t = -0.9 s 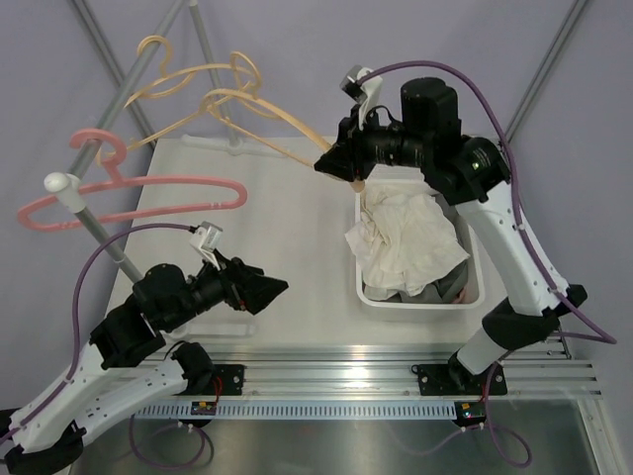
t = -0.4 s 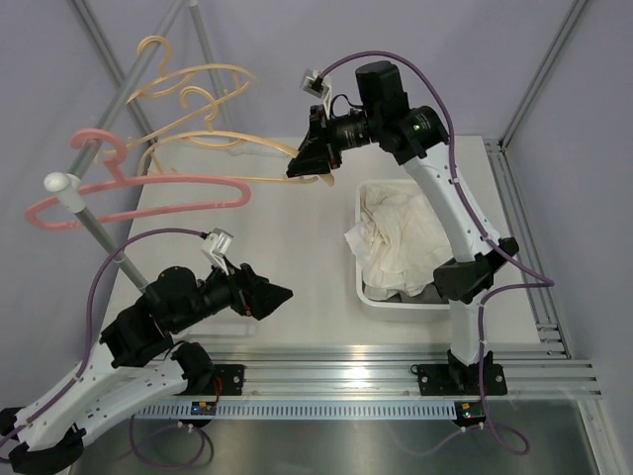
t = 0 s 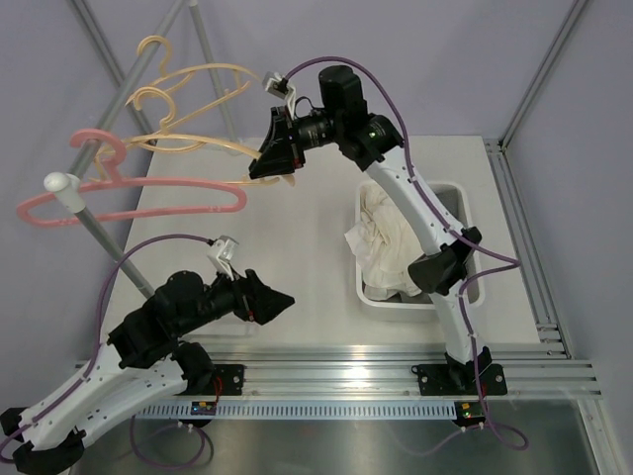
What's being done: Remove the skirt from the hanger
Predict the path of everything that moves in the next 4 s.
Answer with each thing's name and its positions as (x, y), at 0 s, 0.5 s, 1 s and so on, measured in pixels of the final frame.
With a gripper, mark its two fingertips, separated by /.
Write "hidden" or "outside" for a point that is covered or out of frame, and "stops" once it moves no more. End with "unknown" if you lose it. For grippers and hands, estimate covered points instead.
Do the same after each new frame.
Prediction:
beige plastic hanger: (183, 145) (149, 144) (143, 147) (145, 145) (148, 144) (154, 144) (156, 143) (157, 141) (162, 139)
robot's left gripper: (271, 289)/(293, 298) (267, 294)/(288, 302) (268, 296)/(288, 304) (266, 297)/(286, 305) (264, 299)/(286, 305) (281, 296)/(305, 299) (299, 304)/(306, 312) (293, 320)/(274, 336) (281, 322)/(249, 343)
robot's right gripper: (250, 175)/(250, 171) (221, 177)/(221, 171) (210, 181)/(211, 175) (210, 189)/(217, 169) (255, 151)/(286, 132) (373, 200)/(411, 196) (393, 276)/(418, 271) (399, 306)/(414, 296) (385, 307)/(398, 299)

